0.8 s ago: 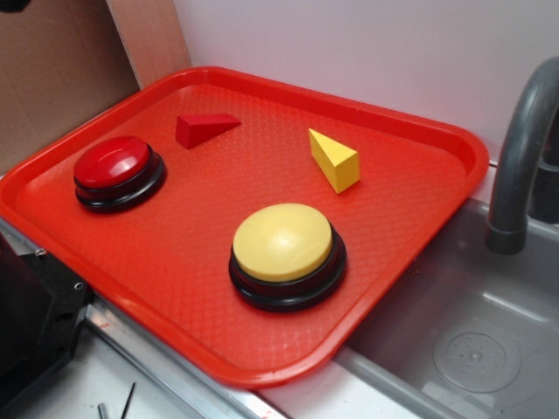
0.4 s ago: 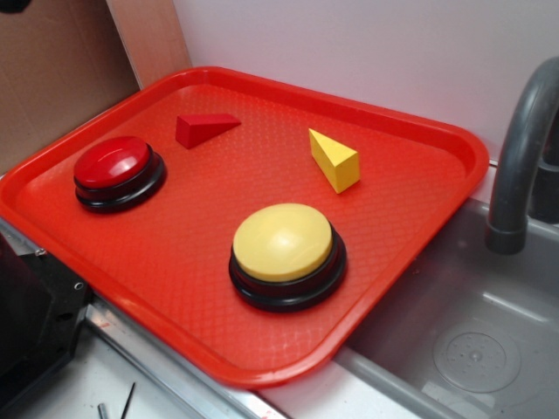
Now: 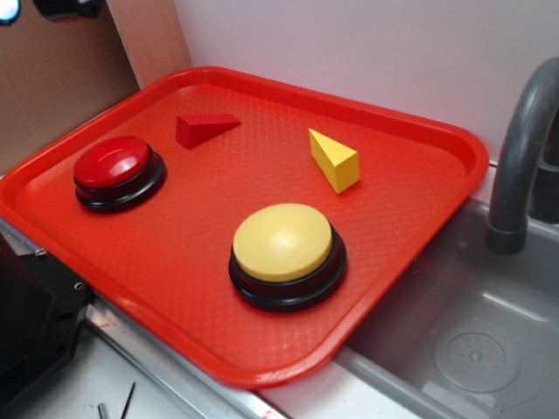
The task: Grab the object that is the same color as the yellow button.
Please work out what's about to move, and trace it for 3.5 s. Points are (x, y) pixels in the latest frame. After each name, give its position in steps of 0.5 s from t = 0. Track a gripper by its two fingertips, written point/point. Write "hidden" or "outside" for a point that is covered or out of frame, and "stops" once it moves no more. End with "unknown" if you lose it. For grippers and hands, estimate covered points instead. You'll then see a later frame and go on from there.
yellow wedge block: (336, 161) (336, 161) (336, 161) (336, 161) (336, 161) (336, 162) (333, 165) (289, 127)
robot's right gripper: (11, 22)/(78, 15) (125, 58)/(206, 24) (251, 110)/(312, 65) (308, 137)/(363, 98) (315, 170)/(368, 137) (322, 192)/(363, 168) (318, 194)/(354, 175) (260, 139)/(309, 128)

